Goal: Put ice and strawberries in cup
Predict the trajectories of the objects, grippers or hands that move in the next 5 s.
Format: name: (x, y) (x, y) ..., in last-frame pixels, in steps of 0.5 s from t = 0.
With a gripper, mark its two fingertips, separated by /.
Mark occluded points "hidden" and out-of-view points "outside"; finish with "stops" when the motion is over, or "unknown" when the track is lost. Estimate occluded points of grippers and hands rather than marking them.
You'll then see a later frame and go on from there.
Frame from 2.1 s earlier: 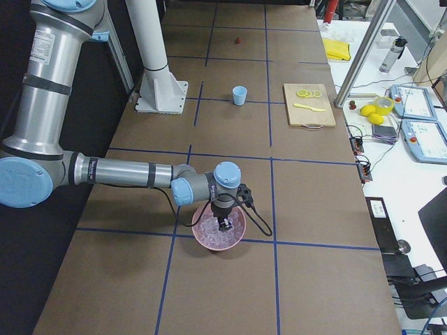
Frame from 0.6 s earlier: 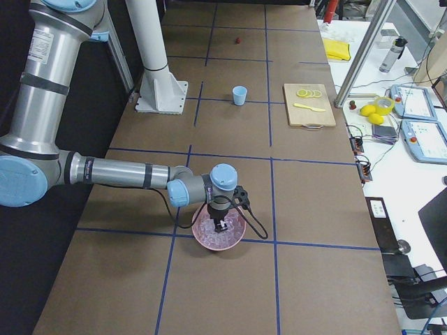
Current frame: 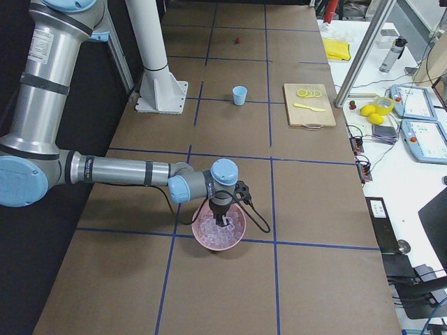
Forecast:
clear ice cube: (222, 225) (222, 204) (230, 175) (247, 135) (244, 119) (242, 103) (240, 89) hidden hidden hidden hidden
robot's right gripper: (216, 218)/(218, 223) (213, 203)/(215, 207) (229, 168)/(231, 173) (245, 125)/(246, 129) (246, 97)/(246, 100) (243, 86)/(243, 89) (239, 87)/(239, 90) (238, 86)/(238, 89) (239, 86)/(239, 88) (239, 82)/(239, 90) (242, 80)/(242, 90)

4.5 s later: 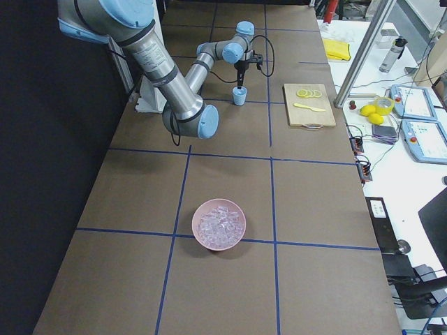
robot's left gripper: outside outside outside/(257, 4) (250, 12)/(250, 18) (245, 22)/(245, 29) (242, 31)/(242, 38) (240, 36)/(241, 43) (240, 37)/(240, 44) stops
robot's right gripper: (239, 83)/(239, 90) (241, 80)/(241, 90) (249, 80)/(249, 92) (254, 91)/(255, 104) (257, 103)/(260, 118) (260, 117)/(264, 132) stops

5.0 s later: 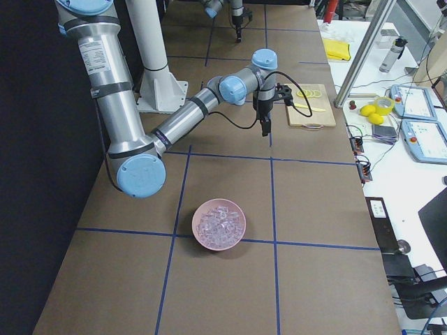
red strawberry: (238, 40) (241, 46) (244, 51) (245, 61) (244, 72) (239, 81) hidden hidden hidden hidden hidden
robot's left gripper: (239, 40)/(239, 42) (239, 31)/(239, 33) (244, 41)/(244, 43) (247, 63)/(247, 66) (240, 77)/(240, 80) (236, 87)/(236, 90) (236, 89)/(236, 92) (237, 87)/(238, 93) (244, 78)/(245, 87) (254, 56)/(253, 65) (262, 35)/(260, 43)
robot's right gripper: (260, 120)/(265, 135) (259, 120)/(264, 136) (258, 133)/(263, 149) (260, 155)/(267, 174) (262, 163)/(268, 183) (261, 164)/(268, 184) (261, 164)/(268, 184) (261, 164)/(268, 184) (261, 165)/(267, 185) (260, 177)/(266, 199) (263, 202)/(269, 227)

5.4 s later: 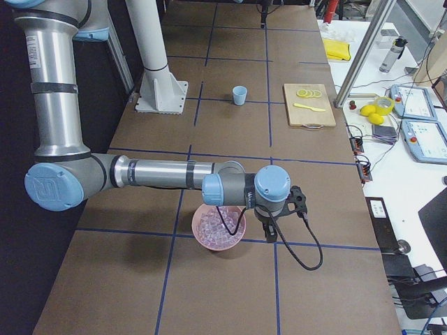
robot's left gripper: (264, 19)/(262, 27) outside/(261, 6) outside outside/(253, 0) outside/(251, 1) outside stops

